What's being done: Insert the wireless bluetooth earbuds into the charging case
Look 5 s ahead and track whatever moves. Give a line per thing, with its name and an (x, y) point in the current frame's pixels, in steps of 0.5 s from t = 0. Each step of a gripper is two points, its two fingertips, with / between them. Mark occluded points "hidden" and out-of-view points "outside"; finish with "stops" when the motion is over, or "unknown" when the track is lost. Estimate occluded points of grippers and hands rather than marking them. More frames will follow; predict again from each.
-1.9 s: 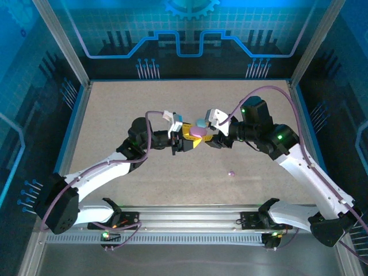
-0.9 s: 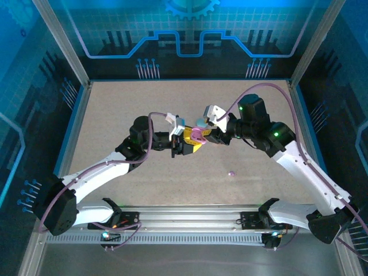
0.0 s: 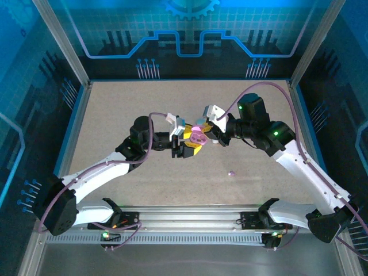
pink charging case: (198, 136) (198, 135) (199, 135) (197, 133) (193, 130) stops
robot's left gripper: (199, 134)/(201, 146) (200, 135)/(201, 145) (200, 136)/(201, 144) (198, 134)/(199, 141) (192, 130)/(195, 137) stops
robot's right gripper: (202, 129)/(203, 128) (203, 129)/(203, 128) (202, 130)/(204, 126) (204, 124)/(211, 113) (237, 126)/(246, 128) (233, 168)/(240, 172) (227, 171)/(236, 175) (224, 172)/(232, 176) (225, 172)/(233, 176) (224, 168)/(232, 171) (226, 166)/(232, 168)

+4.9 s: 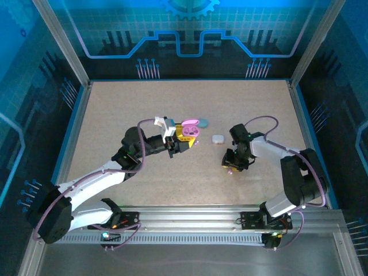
pink earbud: (230, 172) (230, 172) (230, 171) (230, 172) (230, 172) (230, 172) (229, 172) (218, 154) (206, 136) (200, 128) (197, 126)
robot's left gripper: (191, 130)/(194, 137) (191, 130)/(194, 137) (191, 130)/(194, 137) (191, 130)/(194, 137) (191, 130)/(194, 137) (191, 130)/(194, 137) (191, 130)/(194, 137) (184, 125)/(188, 131) (181, 124)/(185, 130) (188, 128)/(192, 134) (191, 128)/(195, 134)
robot's right gripper: (225, 166)/(232, 168) (226, 167)/(231, 168) (226, 168)/(231, 169) (226, 169)/(231, 169) (226, 170)/(231, 170) (226, 170)/(230, 171) (227, 170)/(229, 170) (208, 147)/(210, 148) (202, 128)/(203, 130) (200, 121)/(200, 123) (196, 121)/(196, 123)

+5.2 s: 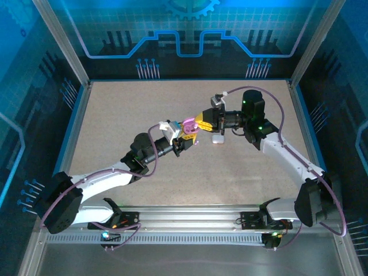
pink charging case: (190, 126) (192, 126) (193, 126) (193, 126) (194, 126) (194, 126) (191, 124) (180, 121) (172, 121) stops
pink earbud: (195, 126) (193, 127) (193, 130) (192, 130) hidden hidden hidden (183, 124) (176, 123) stops
robot's left gripper: (191, 127)/(195, 133) (193, 126)/(198, 133) (194, 127)/(199, 133) (194, 127)/(199, 133) (195, 127)/(200, 133) (195, 127)/(200, 133) (194, 125)/(199, 131) (177, 119)/(183, 125) (172, 121)/(178, 127) stops
robot's right gripper: (196, 120)/(196, 122) (192, 122)/(193, 124) (192, 125)/(193, 126) (192, 125)/(193, 126) (191, 126)/(193, 127) (192, 126)/(195, 127) (194, 125)/(200, 125) (221, 118)/(227, 120) (194, 137)/(200, 137) (190, 139)/(196, 138) (191, 143)/(195, 142)

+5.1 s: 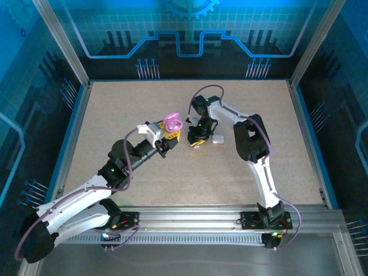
pink earbud: (196, 147) (200, 152) (200, 152) (200, 153) (202, 157) (203, 157) stops
robot's right gripper: (192, 145)/(196, 144) (193, 150)/(198, 149) (190, 146)/(195, 145) (192, 150)/(197, 149) (196, 155)/(201, 153) (200, 156)/(205, 155) (200, 153)/(206, 151) (197, 154)/(203, 151) (199, 156)/(203, 154) (200, 157)/(203, 155) (201, 158)/(204, 156)

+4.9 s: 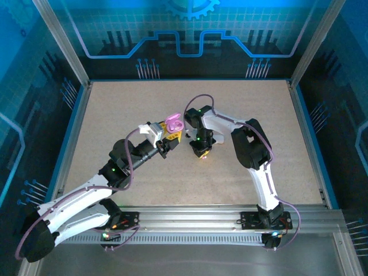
pink charging case: (174, 123) (176, 124) (181, 126) (187, 128) (192, 131) (192, 130) (193, 130) (193, 129) (193, 130) stops
pink earbud: (178, 126) (180, 126) (185, 128) (191, 131) (196, 134) stops
pink earbud: (204, 157) (206, 153) (205, 140) (204, 132) (200, 132) (197, 132) (194, 132) stops
robot's left gripper: (174, 124)/(180, 130) (175, 125)/(181, 131) (180, 125)/(186, 131) (187, 129)/(192, 135) (193, 133)/(197, 139) stops
robot's right gripper: (201, 157)/(203, 155) (202, 151)/(205, 151) (201, 134)/(203, 134) (202, 127)/(204, 128) (199, 127)/(201, 128) (198, 127)/(199, 127) (197, 127)/(198, 127) (195, 128)/(198, 128) (196, 128)/(200, 128) (206, 118)/(211, 118) (197, 118)/(204, 119)

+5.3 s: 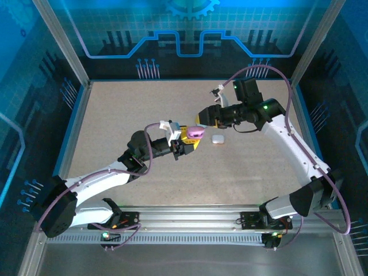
pink charging case: (195, 132) (195, 133) (195, 132) (200, 129) (203, 133) (202, 143) (202, 152) stops
robot's left gripper: (195, 132)/(199, 139) (195, 131)/(199, 138) (196, 130)/(199, 137) (193, 128)/(200, 141) (175, 121)/(186, 135) (172, 122)/(185, 136) (171, 122)/(185, 136) (170, 122)/(184, 136) (126, 117)/(147, 119) (118, 132)/(138, 130) (117, 133)/(136, 131)
robot's right gripper: (196, 121)/(202, 123) (195, 132)/(199, 135) (197, 132)/(198, 133) (199, 129)/(201, 131) (206, 139)/(208, 142) (201, 151)/(204, 153) (201, 151)/(207, 154) (208, 142)/(217, 144) (241, 138)/(259, 136) (238, 133)/(255, 130) (235, 132)/(254, 129)

